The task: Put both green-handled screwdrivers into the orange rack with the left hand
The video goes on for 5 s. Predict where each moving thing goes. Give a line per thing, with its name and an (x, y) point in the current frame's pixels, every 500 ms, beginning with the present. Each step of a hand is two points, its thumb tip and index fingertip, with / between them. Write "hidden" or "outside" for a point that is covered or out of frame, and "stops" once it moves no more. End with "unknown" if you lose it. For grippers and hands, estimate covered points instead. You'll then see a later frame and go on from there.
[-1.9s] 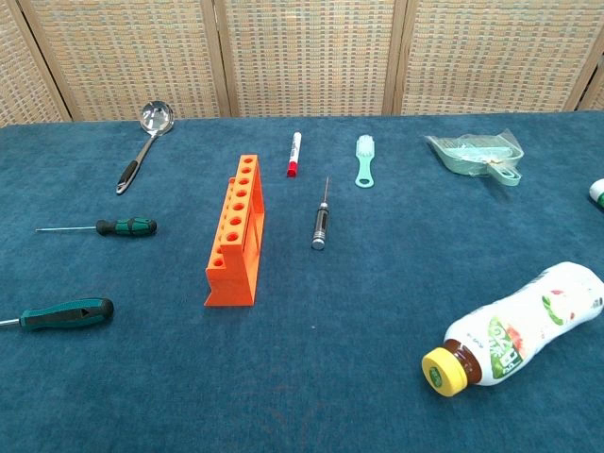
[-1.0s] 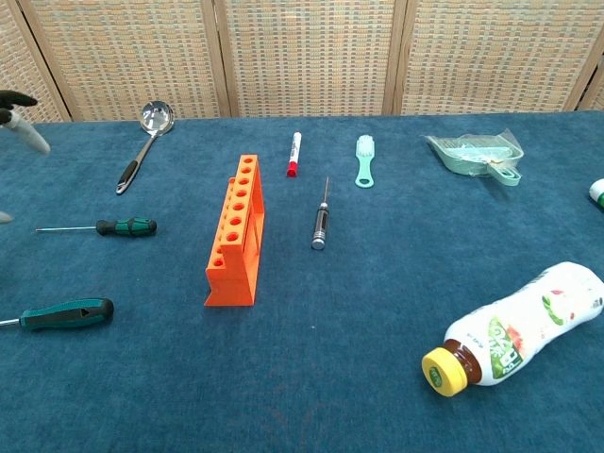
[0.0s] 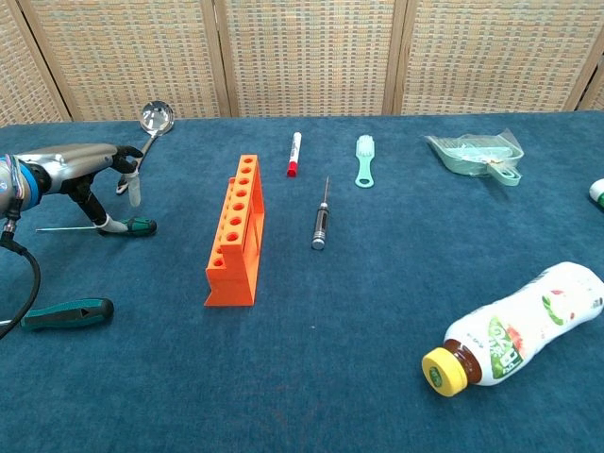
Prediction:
small green and black screwdriver: (108, 227) (110, 224) (108, 196) (100, 126) (139, 104) (182, 91) (215, 111) (223, 128) (231, 145) (235, 169) (236, 194)
left robot hand: (126, 228)/(136, 204) (128, 228)/(135, 210) (120, 195)/(126, 176) (100, 114)/(106, 85) (124, 87)/(144, 64) (170, 66)/(187, 42) (209, 89)/(210, 52) (219, 105)/(219, 70) (227, 122)/(227, 87) (234, 147)/(233, 112) (236, 175)/(237, 142)

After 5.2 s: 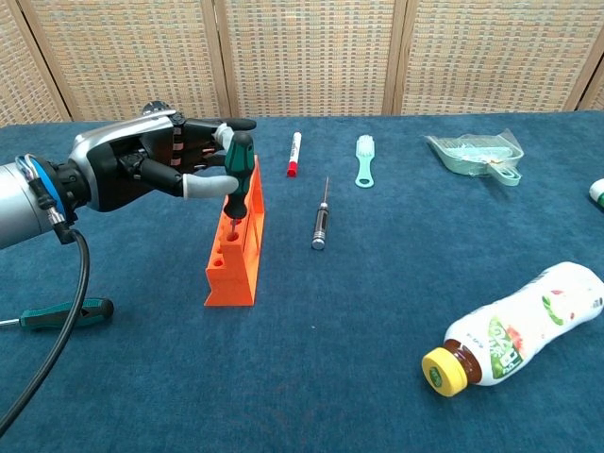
small green and black screwdriver: (236, 202) (235, 223) (232, 224) stops
large green and black screwdriver: (45, 316) (45, 316) (45, 316) (45, 316) (45, 316) (45, 316) (45, 316) (46, 316) (52, 304) (84, 217) (165, 19)
left robot hand: (236, 184)/(237, 151) (235, 208)/(235, 174) (220, 209)/(233, 155) (168, 211)/(208, 119) (94, 245)/(146, 147) (37, 320)/(92, 240) (60, 335)/(92, 285) (68, 338)/(96, 293) (79, 311)/(95, 282) (87, 255)/(99, 221) outside

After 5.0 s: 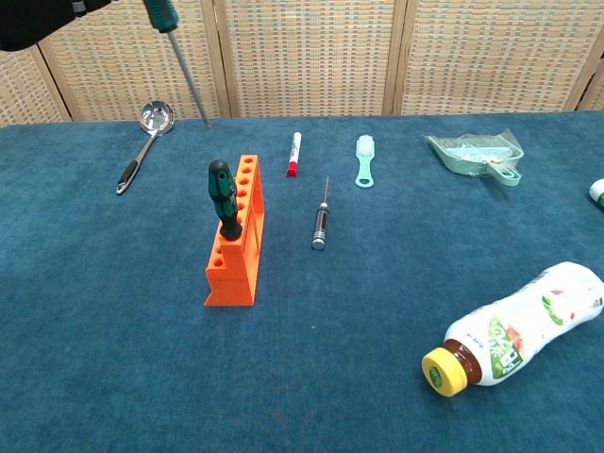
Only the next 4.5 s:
large green and black screwdriver: (165, 19) (212, 38) (221, 64) (225, 82) (231, 106) (237, 142) (241, 160) (243, 165) stops
left robot hand: outside (202, 7)/(199, 0) (215, 25)/(210, 3) (221, 45)/(211, 18) (229, 73)/(220, 43) (237, 115)/(230, 82) (241, 138)/(236, 104) (243, 145)/(239, 109) (213, 124)/(208, 54) (59, 146)/(74, 38)

